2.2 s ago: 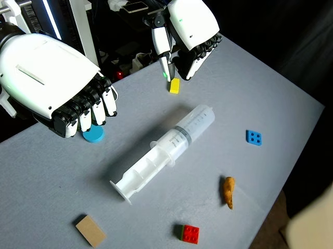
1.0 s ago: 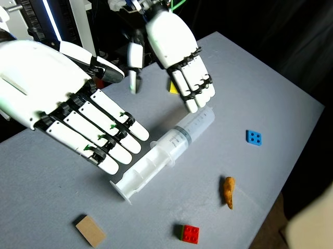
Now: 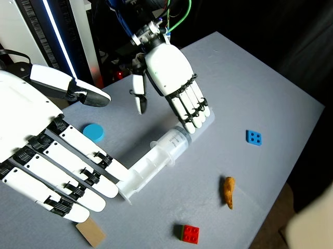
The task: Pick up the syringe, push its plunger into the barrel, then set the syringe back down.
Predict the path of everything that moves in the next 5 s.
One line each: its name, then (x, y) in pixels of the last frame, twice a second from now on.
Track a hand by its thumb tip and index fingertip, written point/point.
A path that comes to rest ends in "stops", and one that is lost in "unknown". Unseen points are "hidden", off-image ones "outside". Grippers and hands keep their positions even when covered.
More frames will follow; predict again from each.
left robot hand: (109, 101)/(129, 178) (101, 116)/(114, 203) (105, 111)/(120, 196) (107, 107)/(124, 191) (108, 104)/(127, 187) (108, 103)/(127, 186) (109, 101)/(128, 185) (109, 101)/(129, 185) (108, 103)/(128, 185) (108, 104)/(128, 186) (108, 105)/(127, 189)
right robot hand: (142, 113)/(191, 132) (139, 123)/(189, 143) (143, 126)/(191, 147) (147, 129)/(192, 151) (149, 132)/(193, 154) (151, 136)/(195, 158) (152, 141)/(196, 162) (154, 144)/(198, 165) (155, 145)/(197, 166) (156, 145)/(193, 164) (154, 144)/(182, 158)

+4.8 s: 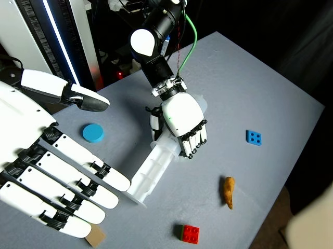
large translucent plastic syringe: (167, 148) (161, 150) (168, 156) (172, 158) (179, 156) (183, 155) (186, 154) (187, 153) (188, 152) stops
left robot hand: (108, 105)/(129, 187) (108, 107)/(126, 191) (100, 111)/(94, 216) (87, 100)/(73, 221) (84, 100)/(66, 226) (77, 109)/(56, 233) (69, 119)/(44, 239) (86, 131)/(68, 241) (104, 137)/(90, 236) (122, 142)/(113, 231) (138, 146)/(131, 227)
right robot hand: (157, 144)/(185, 157) (151, 145)/(177, 161) (159, 147)/(186, 165) (164, 145)/(191, 167) (170, 142)/(199, 167) (174, 141)/(203, 166) (177, 140)/(207, 166) (178, 140)/(209, 165) (178, 139)/(209, 164) stops

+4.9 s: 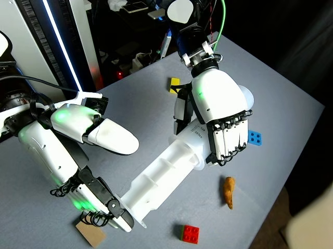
large translucent plastic syringe: (189, 151) (191, 151) (197, 149) (203, 145) (213, 137) (220, 128) (228, 119) (230, 115) (218, 116) (206, 118) (197, 121)
left robot hand: (137, 147)/(131, 227) (141, 142)/(135, 225) (147, 133)/(140, 218) (156, 124)/(147, 209) (168, 110)/(160, 191) (177, 95)/(174, 171) (190, 78)/(191, 151) (195, 68)/(199, 138) (178, 67)/(185, 146) (159, 72)/(169, 157) (153, 90)/(160, 168)
right robot hand: (178, 139)/(210, 162) (180, 137)/(212, 161) (184, 136)/(219, 158) (189, 134)/(225, 156) (194, 131)/(229, 152) (197, 128)/(230, 149) (199, 125)/(231, 147) (199, 123)/(231, 145) (189, 122)/(218, 146) (180, 123)/(205, 147) (172, 126)/(195, 149)

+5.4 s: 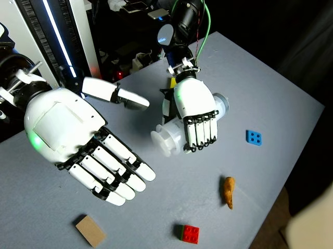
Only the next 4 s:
large translucent plastic syringe: (190, 124) (189, 126) (188, 128) (182, 129) (175, 130) (173, 132) stops
left robot hand: (148, 105)/(154, 177) (150, 98)/(167, 159) (151, 94)/(173, 153) (152, 92)/(175, 150) (154, 90)/(177, 148) (155, 87)/(180, 145) (154, 86)/(179, 141) (152, 92)/(167, 136) (149, 103)/(145, 126)
right robot hand: (166, 129)/(187, 150) (165, 132)/(185, 152) (164, 134)/(184, 153) (157, 131)/(186, 158) (149, 128)/(188, 163) (155, 129)/(201, 162) (167, 127)/(218, 155) (183, 120)/(225, 137) (200, 116)/(216, 115)

